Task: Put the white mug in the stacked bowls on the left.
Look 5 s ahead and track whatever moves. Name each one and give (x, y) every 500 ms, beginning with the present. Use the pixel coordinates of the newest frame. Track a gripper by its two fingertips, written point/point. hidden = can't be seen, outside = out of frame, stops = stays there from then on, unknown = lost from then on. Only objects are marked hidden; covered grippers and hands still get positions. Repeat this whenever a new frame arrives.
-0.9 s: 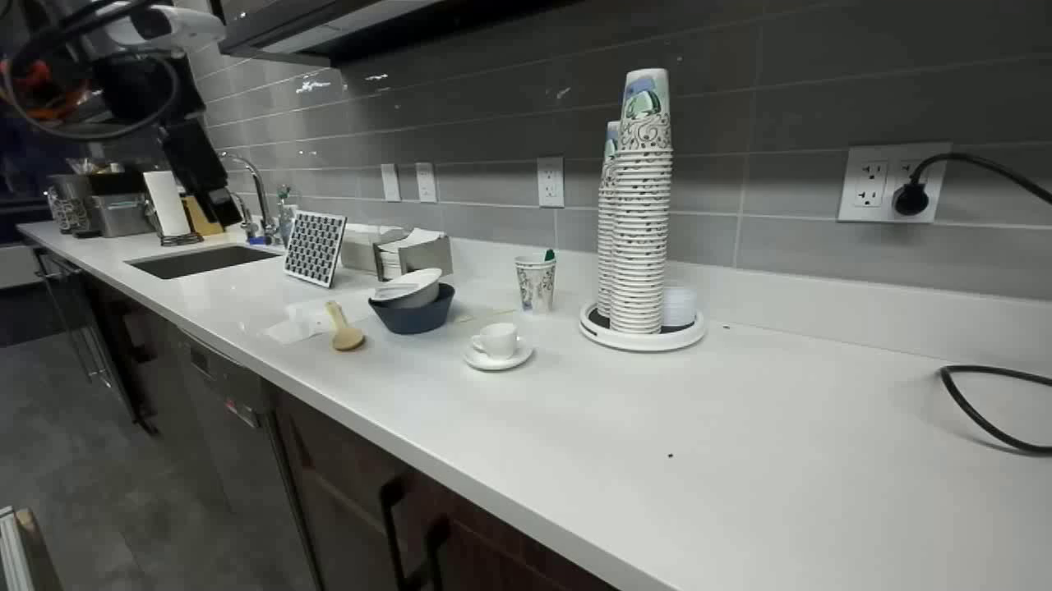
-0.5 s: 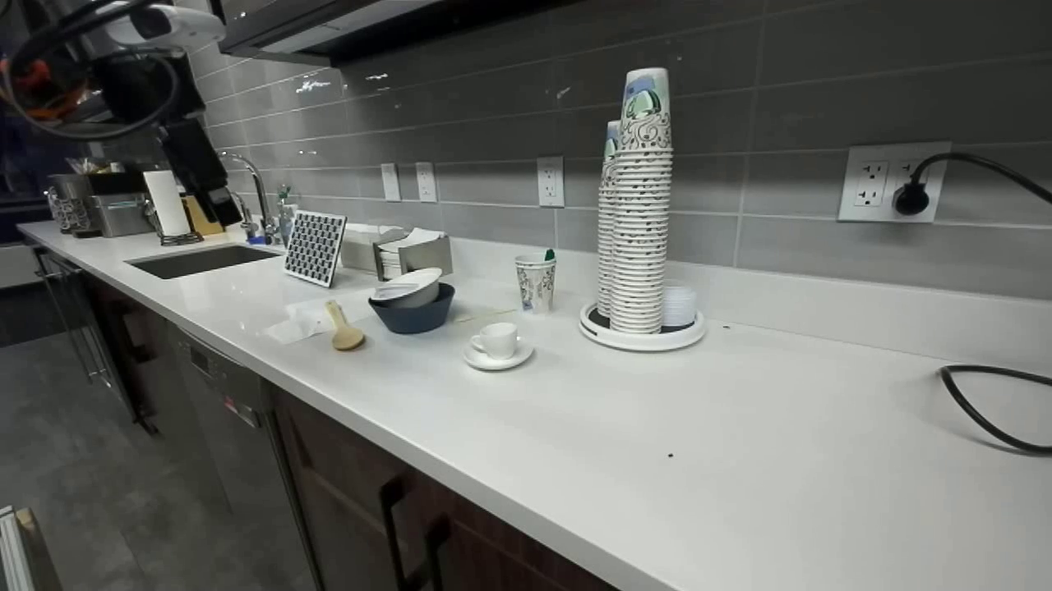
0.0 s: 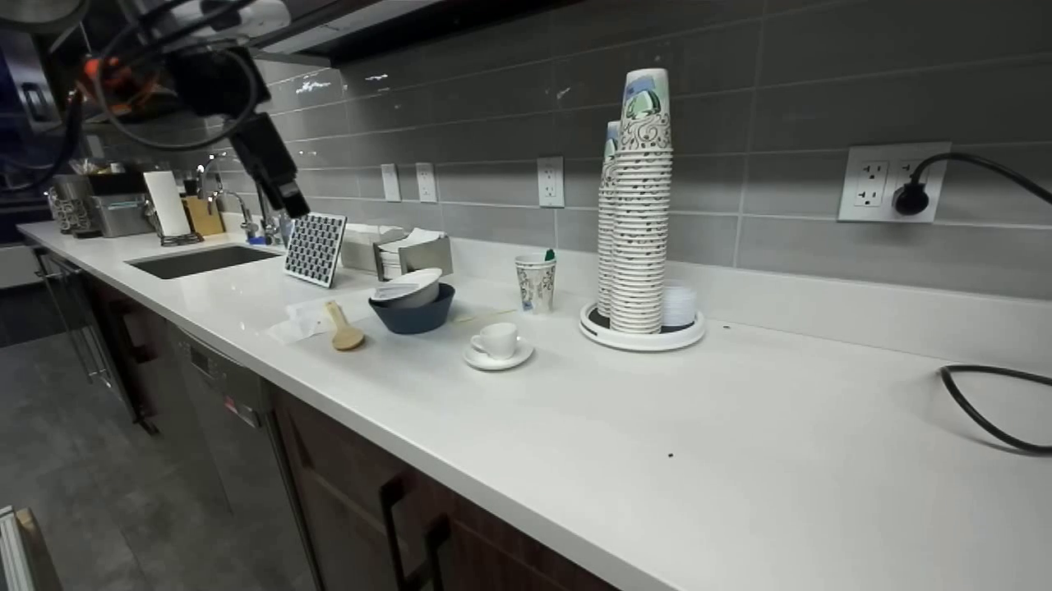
white mug: (496, 340) (496, 340) (496, 340) (496, 340) (496, 340) (496, 340) (496, 340) (496, 340) (495, 340) (493, 338) (466, 305)
gripper: (299, 214)/(284, 208) (398, 212)/(366, 202) (410, 211)/(376, 202) (421, 236)/(396, 225) (470, 276)/(444, 270) (476, 287)/(449, 282) (491, 319)/(464, 314) (508, 318)/(480, 316) (501, 329)/(482, 326) (499, 339)/(490, 337) (493, 331)/(491, 330)

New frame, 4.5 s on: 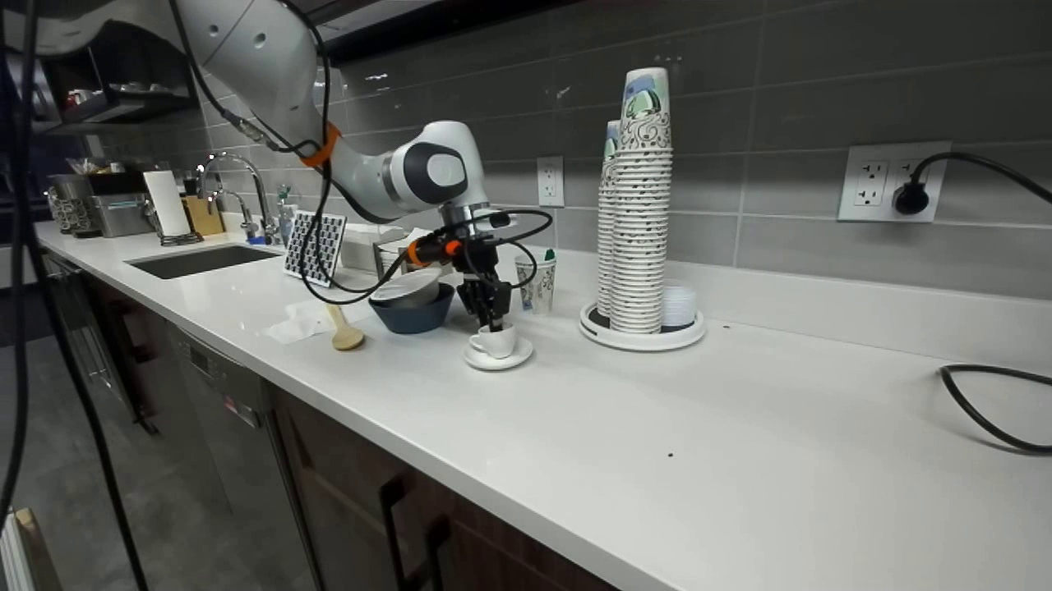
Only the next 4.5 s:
white mug: (495, 340) (468, 307) (441, 275) (414, 246) (399, 260) (398, 274) (398, 284) stops
gripper: (499, 339)/(490, 337) (494, 332)/(491, 332) (468, 267)/(464, 267) (407, 243)/(403, 243) (393, 262)/(389, 262) (398, 279)/(383, 278) (421, 247)/(383, 243) (447, 246)/(403, 239) (429, 260)/(394, 249) (404, 259)/(378, 247)

